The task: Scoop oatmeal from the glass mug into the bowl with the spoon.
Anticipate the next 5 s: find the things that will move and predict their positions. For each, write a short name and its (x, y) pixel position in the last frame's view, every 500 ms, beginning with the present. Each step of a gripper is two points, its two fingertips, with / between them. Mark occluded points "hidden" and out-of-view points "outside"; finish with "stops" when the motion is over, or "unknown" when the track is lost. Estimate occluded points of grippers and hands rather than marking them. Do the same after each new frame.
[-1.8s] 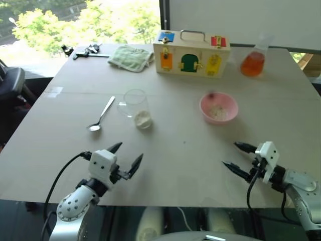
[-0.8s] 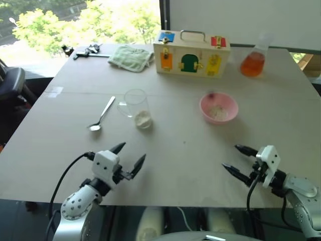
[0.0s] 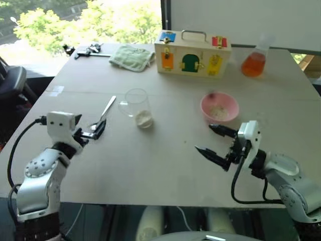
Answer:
metal spoon: (101, 116) (101, 116) (104, 111) (105, 166) (137, 161) (165, 145) (169, 140) (167, 143) (171, 138) (178, 132) (179, 128)
left gripper: (82, 114)/(106, 119) (91, 112)/(110, 117) (103, 112)/(105, 114) (104, 167)/(106, 169) (135, 162)/(137, 164) (162, 145)/(164, 148) (167, 141)/(169, 143) (166, 143)/(168, 145) (154, 137)/(163, 144) (113, 125)/(134, 136) (88, 109)/(112, 115)
right gripper: (209, 126)/(195, 146) (197, 120)/(184, 144) (197, 120)/(183, 143) (197, 121)/(182, 143) (182, 130)/(173, 141) (173, 130)/(169, 133) (177, 119)/(174, 121) (180, 117)/(177, 118) (184, 113)/(181, 114) (193, 106)/(190, 107) (196, 101)/(193, 103)

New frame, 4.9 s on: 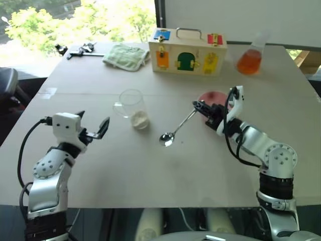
metal spoon: (179, 128) (179, 127) (183, 113) (181, 82) (169, 69) (169, 81) (169, 93) (169, 98) (170, 101) (170, 101) (171, 99)
glass mug: (137, 109) (137, 109) (137, 110) (145, 108) (159, 103) (159, 103) (159, 103) (160, 103) stops
spoonful of oatmeal: (143, 118) (143, 118) (142, 120) (149, 118) (160, 113) (160, 113) (159, 113) (159, 113) (160, 113) (160, 112) (162, 110)
left gripper: (85, 110)/(109, 117) (99, 101)/(121, 109) (112, 96)/(126, 103) (132, 93)/(135, 97) (148, 87)/(151, 91) (151, 85)/(154, 89) (155, 84)/(157, 87) stops
right gripper: (196, 101)/(193, 103) (196, 101)/(193, 103) (201, 86)/(198, 89) (195, 48)/(192, 52) (177, 30)/(173, 33) (178, 46)/(175, 49) (180, 63)/(176, 65) (180, 71)/(177, 73) (179, 73)/(176, 75) (181, 73)/(178, 76) (183, 70)/(180, 73)

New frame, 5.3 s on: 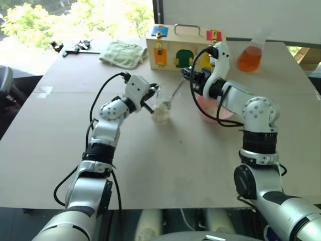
metal spoon: (172, 97) (172, 97) (173, 92) (176, 89) (179, 86) (184, 82) (195, 74) (209, 70) (228, 86) (232, 91) (222, 89)
glass mug: (162, 104) (162, 104) (162, 104) (163, 103) (164, 102) (166, 100) (171, 96) (175, 93) stops
spoonful of oatmeal: (162, 108) (162, 108) (160, 105) (161, 100) (162, 94) (166, 89) (176, 81) (188, 76) (208, 91) (215, 105) (214, 107)
left gripper: (156, 84)/(159, 86) (156, 84)/(159, 86) (156, 84)/(159, 86) (155, 84)/(157, 86) (154, 84)/(156, 86) (154, 83)/(157, 85) (158, 80)/(161, 82) (162, 77)/(165, 79) stops
right gripper: (184, 68)/(181, 71) (184, 68)/(181, 71) (188, 66)/(185, 69) (195, 66)/(192, 69) (201, 65)/(199, 69) (208, 62)/(206, 67) (222, 56)/(219, 60) (237, 52)/(235, 57) (255, 71)/(253, 76) (251, 66)/(248, 70) (224, 61)/(221, 64)

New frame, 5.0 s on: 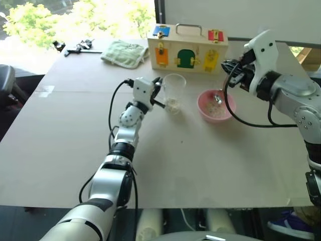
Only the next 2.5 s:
metal spoon: (222, 89) (229, 79) (193, 77) (181, 86) (178, 94) (175, 102)
glass mug: (173, 93) (172, 94) (172, 98) (171, 101) (170, 103) (170, 106)
left gripper: (160, 77)/(162, 79) (159, 78)/(162, 80) (159, 82)/(162, 84) (155, 85)/(161, 89) (149, 88)/(161, 96) (143, 91)/(160, 102)
right gripper: (224, 61)/(221, 64) (251, 55)/(248, 59) (212, 47)/(209, 50) (202, 48)/(198, 52) (211, 45)/(207, 49) (220, 42)/(216, 46)

